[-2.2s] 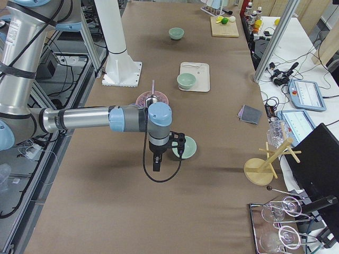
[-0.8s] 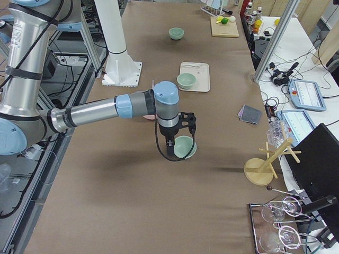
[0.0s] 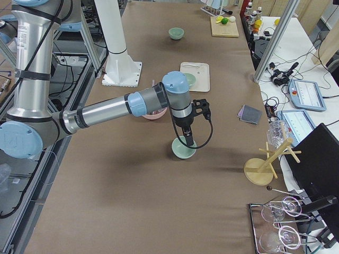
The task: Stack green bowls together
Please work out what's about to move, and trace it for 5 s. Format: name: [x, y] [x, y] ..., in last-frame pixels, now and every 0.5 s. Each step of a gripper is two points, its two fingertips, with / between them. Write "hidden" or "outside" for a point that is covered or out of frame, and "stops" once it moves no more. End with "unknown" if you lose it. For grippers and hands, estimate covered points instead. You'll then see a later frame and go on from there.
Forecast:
robot's left gripper: outside outside [192, 7]/[189, 10] [185, 19]/[182, 23] [181, 23]/[179, 27] [180, 27]/[178, 29] [180, 28]/[179, 29] [180, 28]/[179, 29] [179, 29]/[179, 30] [180, 30]/[180, 30] [184, 32]/[184, 32]
robot's right gripper: [186, 128]/[190, 144] [189, 133]/[192, 150] [190, 131]/[191, 147] [189, 131]/[191, 147] [189, 131]/[190, 147] [189, 131]/[190, 147] [189, 131]/[190, 147] [188, 132]/[190, 148] [188, 132]/[190, 148] [188, 132]/[189, 148] [186, 134]/[187, 150]

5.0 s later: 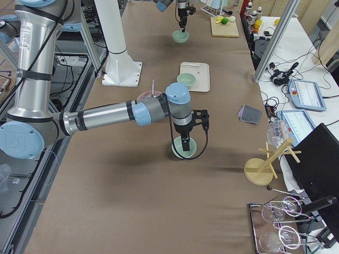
green bowl: [181, 36] [183, 46] [185, 58] [186, 68] [187, 74] [187, 78] stops
robot's left gripper: [184, 32]/[184, 32] [185, 41]/[185, 41] [184, 56]/[184, 56] [188, 65]/[188, 65] [189, 70]/[189, 71] [186, 72]/[186, 73] [185, 73]/[185, 73] [185, 72]/[185, 74] [187, 63]/[186, 68] [189, 38]/[186, 44] [197, 14]/[192, 18]

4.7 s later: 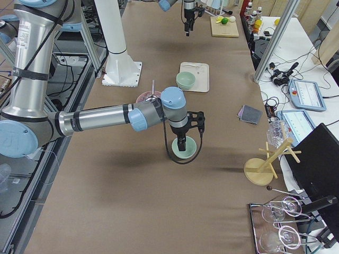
green bowl: [184, 147] [184, 147] [184, 147] [184, 147] [184, 147] [184, 147] [184, 147] [188, 143] [192, 138] [198, 121] [204, 96]
robot's left gripper: [193, 27]/[188, 32] [198, 5]/[192, 9] outside outside stops
robot's right gripper: [184, 132]/[184, 148] [183, 132]/[182, 148] [184, 140]/[184, 156] [184, 147]/[184, 163] [184, 148]/[184, 162] [183, 152]/[183, 163] [183, 155]/[183, 162] [184, 157]/[184, 160] [189, 152]/[189, 153] [201, 132]/[201, 133] [207, 105]/[207, 106]

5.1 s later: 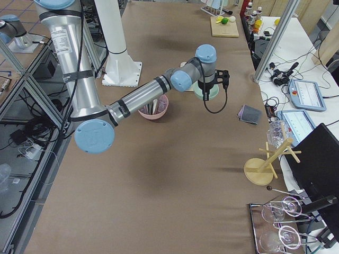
green bowl: [206, 90] [199, 77] [194, 74] [190, 76] [186, 78] stops
robot's right gripper: [206, 99]/[206, 99] [198, 81]/[198, 82] [188, 79]/[188, 79] [183, 81]/[182, 81] [183, 83]/[183, 84] [183, 83]/[182, 84] [182, 83]/[182, 84] [182, 84]/[182, 84] [184, 82]/[183, 85] [192, 77]/[188, 85] [199, 80]/[195, 90]

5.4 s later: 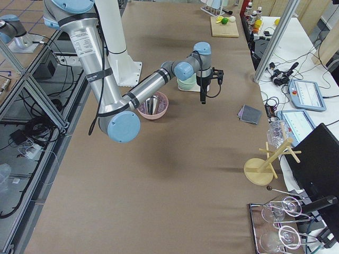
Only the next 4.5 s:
robot's right gripper: [204, 92]/[203, 102] [206, 117]/[207, 130] [195, 151]/[197, 168] [181, 165]/[181, 183] [180, 164]/[180, 182] [182, 163]/[182, 181] stops

